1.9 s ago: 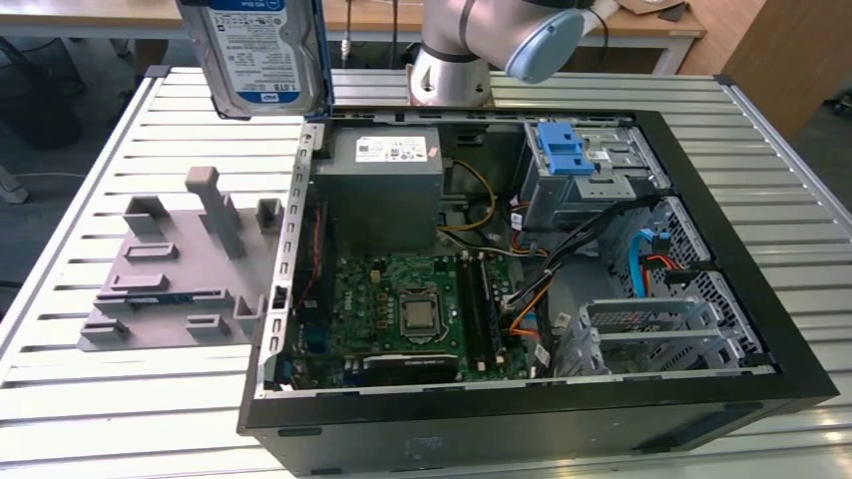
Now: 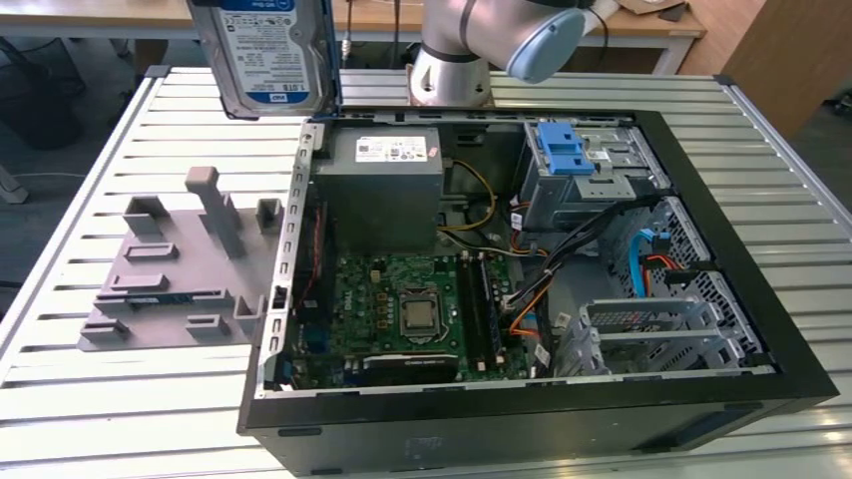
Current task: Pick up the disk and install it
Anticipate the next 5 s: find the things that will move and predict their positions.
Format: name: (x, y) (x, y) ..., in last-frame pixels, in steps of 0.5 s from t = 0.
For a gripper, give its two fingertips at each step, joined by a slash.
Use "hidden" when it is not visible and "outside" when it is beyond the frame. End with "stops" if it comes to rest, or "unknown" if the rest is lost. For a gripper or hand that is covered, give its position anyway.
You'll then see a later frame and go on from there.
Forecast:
hard disk in blue caddy: (264, 45) (264, 46) (265, 46) (266, 46) (266, 49) (267, 52) (279, 55) (300, 57) (305, 63) (309, 68) (310, 73)
gripper: outside/(209, 9) outside/(211, 9) outside/(212, 9) outside/(212, 9) outside/(211, 12) (216, 0)/(209, 17) (228, 4)/(220, 21) (256, 6)/(250, 23) (264, 11)/(259, 29) (262, 19)/(257, 38) (266, 22)/(260, 40)

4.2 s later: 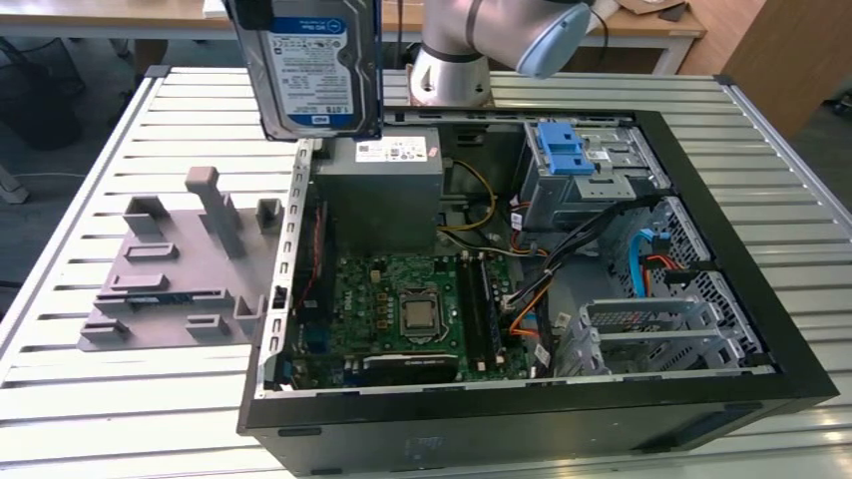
hard disk in blue caddy: (307, 65) (309, 70) (317, 74) (335, 77) (353, 79) (371, 81) (389, 84) (401, 85) (413, 87) (425, 88) (437, 90)
gripper: (264, 14)/(258, 32) (262, 22)/(257, 40) (274, 22)/(269, 40) (303, 22)/(300, 40) (333, 23)/(331, 41) (345, 25)/(344, 44) (345, 34)/(343, 53) (355, 37)/(354, 57) (371, 38)/(371, 57) (385, 39)/(385, 58) (388, 44)/(388, 63)

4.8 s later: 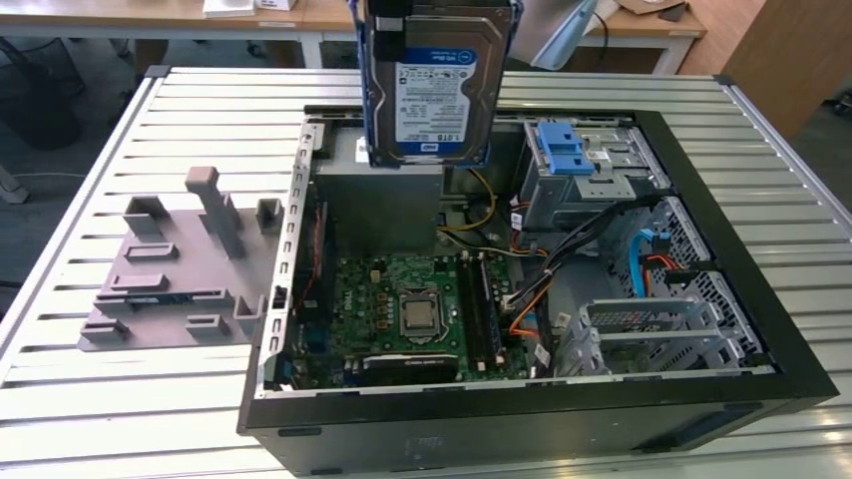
hard disk in blue caddy: (433, 89) (445, 90) (457, 92) (469, 93) (477, 97) (482, 100) (487, 101) (488, 103) (489, 104) (490, 108) (493, 120)
gripper: (388, 42)/(388, 61) (388, 47)/(388, 67) (399, 49)/(400, 70) (420, 50)/(422, 70) (428, 54)/(430, 75) (434, 58)/(436, 78) (435, 57)/(438, 78) (436, 57)/(438, 78) (436, 58)/(438, 79) (437, 65)/(439, 86) (439, 77)/(441, 100)

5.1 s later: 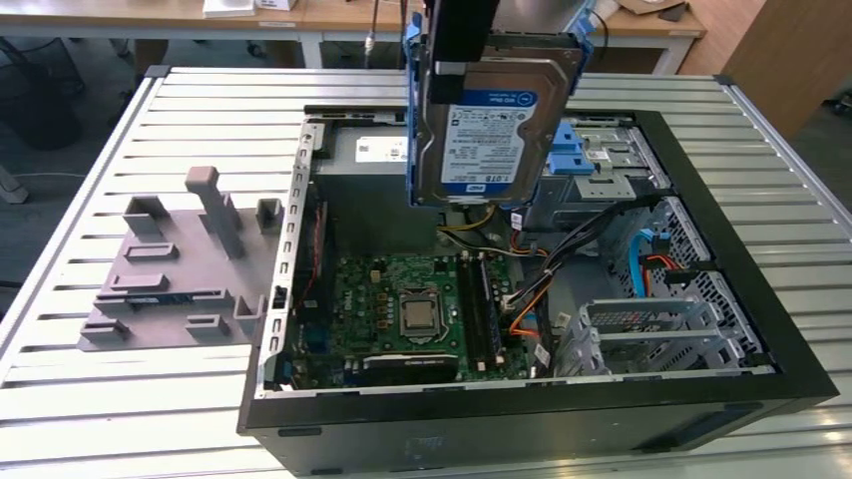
hard disk in blue caddy: (494, 122) (497, 133) (503, 142) (512, 147) (521, 152) (530, 157) (538, 162) (543, 168) (553, 171) (561, 176) (568, 180)
gripper: (439, 79)/(442, 102) (441, 90)/(444, 115) (445, 97)/(448, 122) (468, 98)/(472, 123) (478, 101)/(483, 126) (480, 111)/(485, 137) (482, 116)/(487, 144) (484, 122)/(489, 150) (495, 124)/(501, 152) (507, 127)/(513, 155) (510, 135)/(516, 164)

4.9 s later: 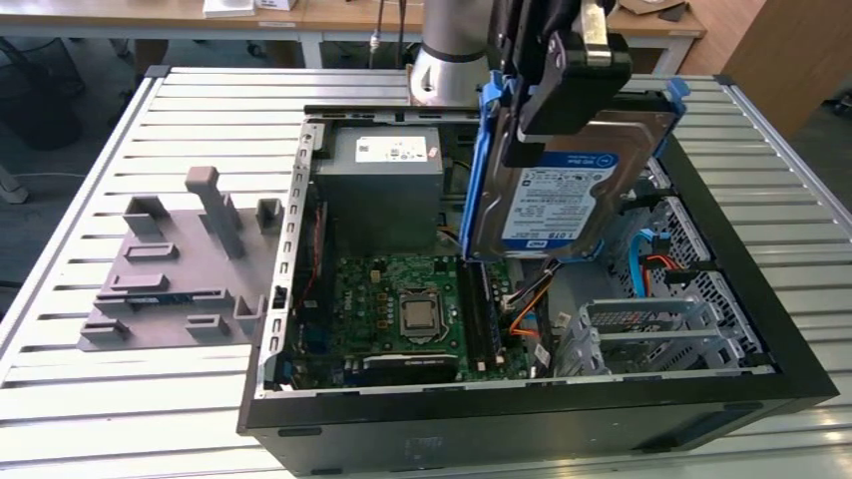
hard disk in blue caddy: (567, 180) (572, 182) (577, 184) (582, 186) (584, 188) (584, 188) (586, 192) (589, 198) (596, 203) (605, 207) (613, 213)
gripper: (509, 134)/(516, 162) (513, 140)/(520, 169) (523, 141)/(531, 171) (527, 141)/(535, 171) (527, 141)/(535, 171) (527, 141)/(535, 171) (528, 144)/(536, 173) (530, 151)/(538, 182) (540, 156)/(548, 187) (546, 163)/(555, 194) (553, 170)/(562, 201)

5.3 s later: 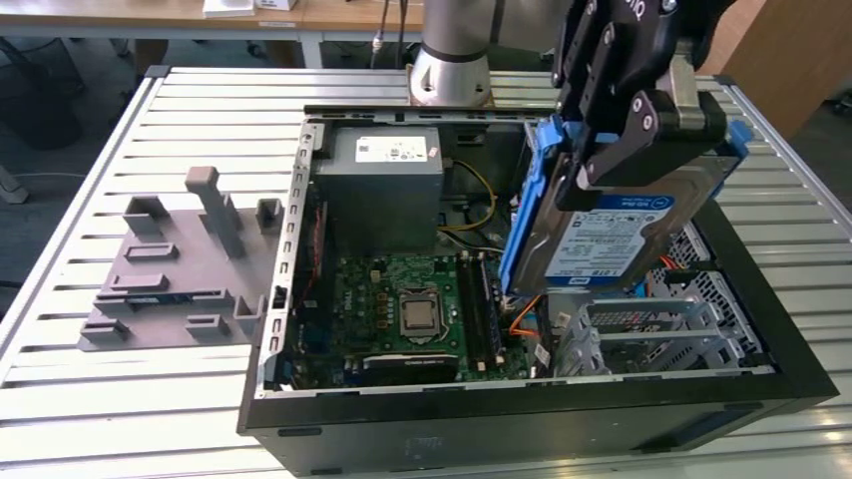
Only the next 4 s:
hard disk in blue caddy: (618, 217) (626, 224) (636, 232) (647, 238) (662, 244) (677, 247) (692, 249) (704, 251) (715, 252)
gripper: (560, 172)/(570, 204) (568, 180)/(579, 212) (582, 187)/(593, 219) (593, 196)/(605, 228) (608, 202)/(621, 234) (626, 205)/(640, 238) (643, 207)/(658, 240) (660, 208)/(675, 240) (671, 210)/(687, 242)

